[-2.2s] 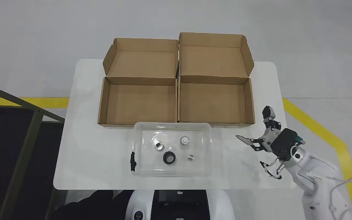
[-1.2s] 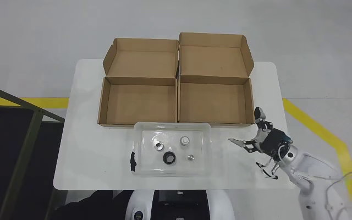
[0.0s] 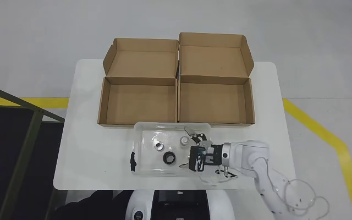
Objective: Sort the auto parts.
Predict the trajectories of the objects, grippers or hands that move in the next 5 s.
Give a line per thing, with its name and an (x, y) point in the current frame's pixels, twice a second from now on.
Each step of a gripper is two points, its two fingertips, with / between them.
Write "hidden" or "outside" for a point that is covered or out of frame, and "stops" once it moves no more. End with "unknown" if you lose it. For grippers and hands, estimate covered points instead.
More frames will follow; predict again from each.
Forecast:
white plastic bottle: (185, 141) (185, 141) (185, 141) (184, 142) (182, 141) (183, 131) (188, 119) (184, 117) (180, 114) (182, 110) (187, 105)
robot's right gripper: (180, 168)/(184, 129) (180, 154)/(183, 131) (180, 149)/(183, 133) (181, 148)/(183, 136) (179, 148)/(181, 134) (178, 137)/(181, 121) (189, 127)/(194, 107) (191, 134)/(195, 111) (178, 124)/(182, 107) (176, 113)/(180, 100) (185, 104)/(190, 93)

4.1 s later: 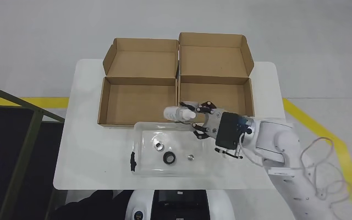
white plastic bottle: (179, 114) (183, 109) (188, 104) (192, 99) (194, 101) stops
robot's right gripper: (175, 121)/(180, 105) (178, 109)/(183, 97) (185, 103)/(190, 93) (187, 100)/(192, 91) (187, 101)/(193, 92) (186, 108)/(205, 79) (184, 138)/(198, 99) (186, 161)/(192, 121) (187, 170)/(189, 132) (189, 170)/(190, 134) (190, 168)/(190, 138)

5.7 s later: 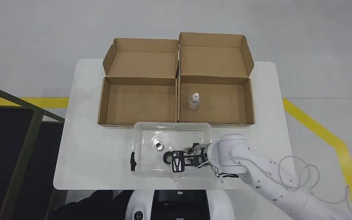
small metal part with beige base: (191, 157) (184, 153) (172, 148) (172, 135) (185, 116) (195, 108) (195, 109) (200, 106) (210, 105) (213, 105) (210, 106)
robot's right gripper: (187, 158)/(187, 153) (182, 152)/(182, 146) (168, 152)/(168, 145) (167, 138)/(167, 130) (179, 120)/(180, 110) (190, 112)/(192, 102) (190, 112)/(192, 103) (197, 108)/(200, 101) (208, 104)/(210, 99) (209, 105)/(211, 100) (207, 107)/(209, 103)

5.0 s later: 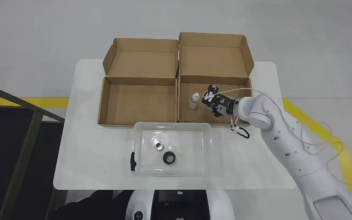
robot's right gripper: (207, 107)/(209, 103) (205, 107)/(208, 102) (199, 113)/(210, 91) (200, 118)/(212, 93) (191, 150)/(197, 119) (184, 167)/(184, 136) (177, 168)/(175, 139) (170, 169)/(168, 144) (167, 167)/(165, 150) (166, 166)/(164, 149) (166, 160)/(165, 142)

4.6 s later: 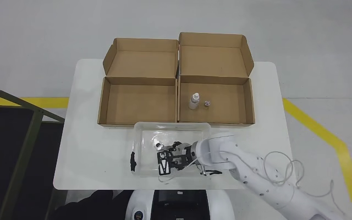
black cylindrical sleeve: (169, 158) (167, 150) (164, 142) (167, 136) (170, 133) (168, 132) (160, 118) (155, 107) (160, 109) (163, 110) (164, 111)
robot's right gripper: (166, 165)/(164, 148) (165, 158)/(164, 140) (160, 152)/(161, 132) (163, 146)/(165, 125) (166, 144)/(167, 122) (163, 143)/(165, 121) (150, 131)/(152, 112) (152, 114)/(156, 97) (156, 114)/(160, 99) (159, 114)/(163, 100) (159, 115)/(164, 101)

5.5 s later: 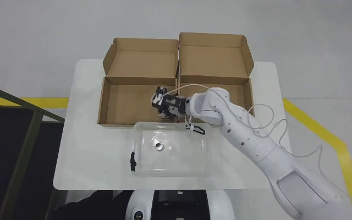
silver metal bushing: (159, 146) (159, 146) hidden (159, 146) hidden (159, 146) (158, 145) (157, 142) (155, 140) (173, 126) (191, 113)
robot's right gripper: (158, 117)/(165, 95) (153, 125)/(159, 96) (152, 160)/(153, 123) (154, 164)/(153, 132) (157, 158)/(157, 132) (157, 155)/(157, 135) (154, 150)/(155, 140) (151, 150)/(152, 140) (149, 147)/(149, 135) (160, 133)/(162, 119) (189, 117)/(193, 101)

